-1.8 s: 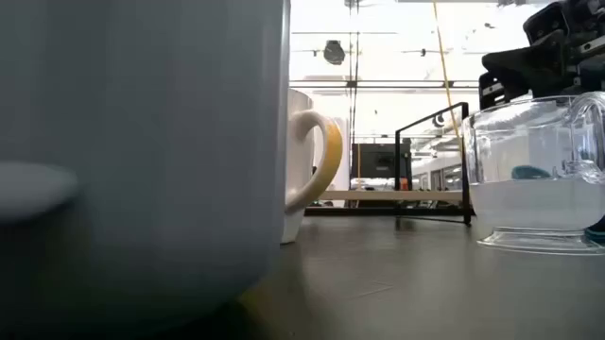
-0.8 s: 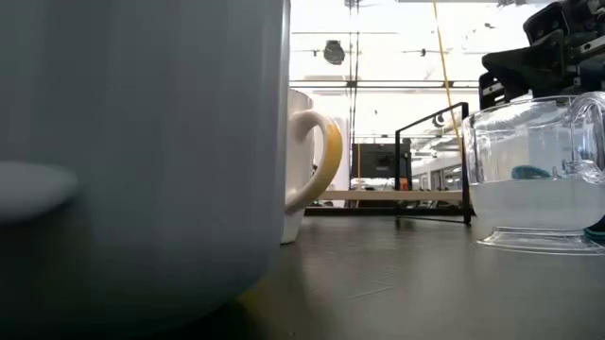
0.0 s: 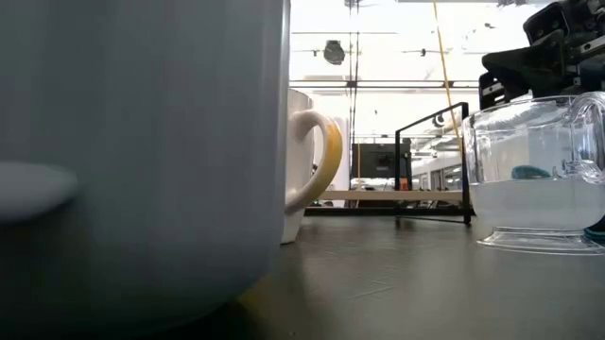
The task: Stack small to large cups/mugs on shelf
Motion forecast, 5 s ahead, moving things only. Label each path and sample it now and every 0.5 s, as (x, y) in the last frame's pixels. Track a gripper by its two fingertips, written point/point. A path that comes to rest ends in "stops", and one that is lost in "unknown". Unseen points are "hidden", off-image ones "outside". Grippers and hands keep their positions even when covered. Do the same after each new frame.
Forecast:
right gripper: (483, 60)/(480, 79) (483, 60)/(480, 79) (483, 60)/(480, 79) (483, 60)/(480, 79) (483, 60)/(480, 79) (482, 50)/(480, 74) (484, 36)/(481, 62) (472, 17)/(466, 36) (408, 5)/(407, 16) (322, 29)/(329, 30) (289, 58)/(288, 34)

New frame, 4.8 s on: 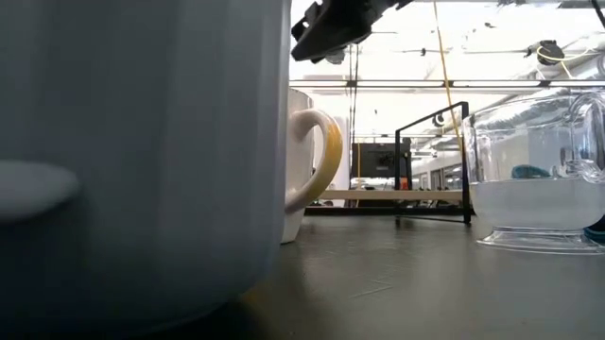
yellow and white mug: (261, 166) (261, 166) (261, 166) (261, 166) (261, 166) (261, 166) (266, 163) (265, 142) (257, 68) (295, 61) (332, 53)
right gripper: (293, 55)/(292, 31) (283, 62)/(282, 39) (273, 69)/(271, 46) (268, 80)/(264, 59) (270, 97)/(264, 77) (272, 114)/(263, 96) (281, 117)/(277, 108) (274, 101)/(270, 95) (276, 51)/(274, 45) (320, 47)/(318, 41) (365, 43)/(362, 37)

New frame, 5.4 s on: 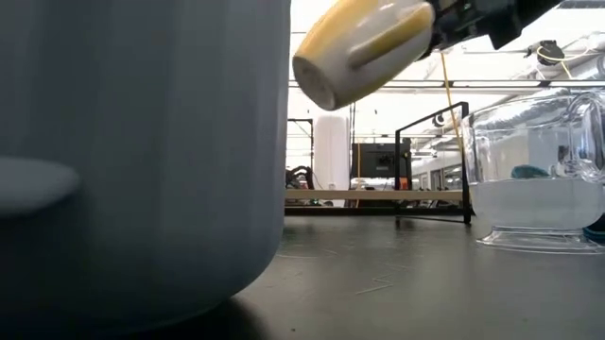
yellow and white mug: (362, 47) (307, 61) (281, 87) (263, 116) (266, 128) (269, 140) (268, 146) (265, 149) (263, 151) hidden hidden
right gripper: (400, 40)/(397, 33) (334, 48)/(330, 42) (302, 72)/(298, 67) (279, 100)/(275, 95) (280, 110)/(276, 105) (282, 121)/(278, 116) (281, 127)/(277, 122) (278, 129)/(274, 125) (276, 129)/(269, 125) (277, 125)/(259, 119) (283, 97)/(268, 92)

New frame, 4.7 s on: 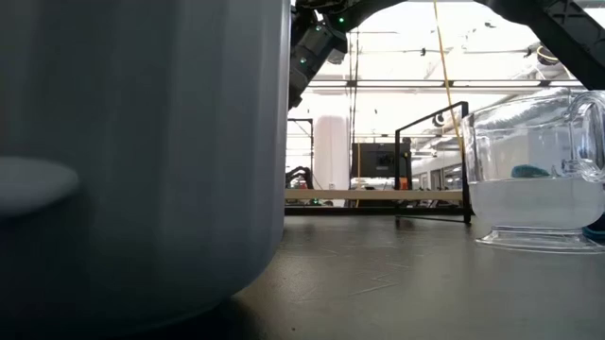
right gripper: (277, 124)/(255, 117) (287, 80)/(277, 75) (297, 35)/(298, 33) (322, 0)/(332, 0) (401, 0)/(404, 2) (439, 0)/(435, 10) (444, 0)/(441, 11) (443, 0)/(441, 11) (438, 15)/(439, 26) (423, 42)/(433, 28) (424, 43)/(434, 30)

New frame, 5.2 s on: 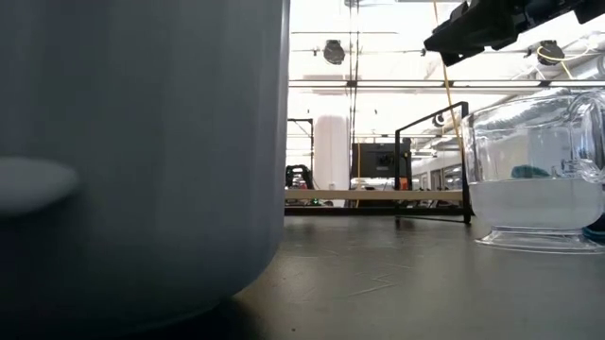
gray mug: (109, 137) (109, 137) (109, 137) (109, 137) (109, 137) (96, 130) (146, 52) (176, 12) (168, 28) (171, 47) (192, 35)
left gripper: outside outside outside outside outside outside outside outside outside (115, 36)/(125, 26) (143, 31)/(151, 23)

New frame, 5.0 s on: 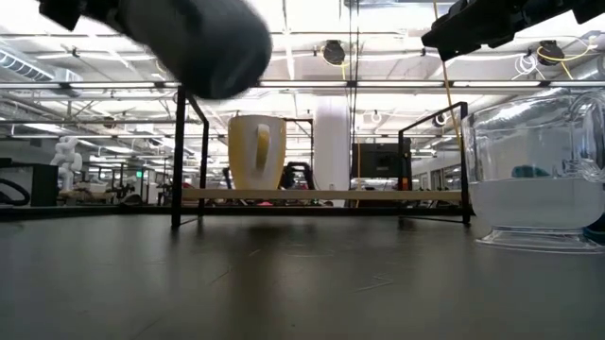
gray mug: (194, 34) (268, 1) (318, 17) (345, 73) (338, 117) (331, 133) (331, 143) (336, 146) (339, 153) (340, 156) (343, 152)
right gripper: (422, 40)/(432, 26) (428, 28)/(438, 16) (433, 32)/(442, 19) (439, 49)/(444, 31) (439, 49)/(444, 31) (437, 45)/(444, 27) (435, 42)/(443, 24) (433, 38)/(442, 22) (432, 33)/(442, 20) stops
left gripper: (145, 31)/(153, 23) (240, 1)/(248, 1) (292, 18)/(300, 12) (321, 65)/(329, 61) (316, 107)/(324, 104) (313, 122)/(320, 119) (314, 130)/(321, 128) (318, 133)/(325, 131) (320, 138)/(327, 136) (315, 140)/(330, 138) (312, 144)/(336, 141)

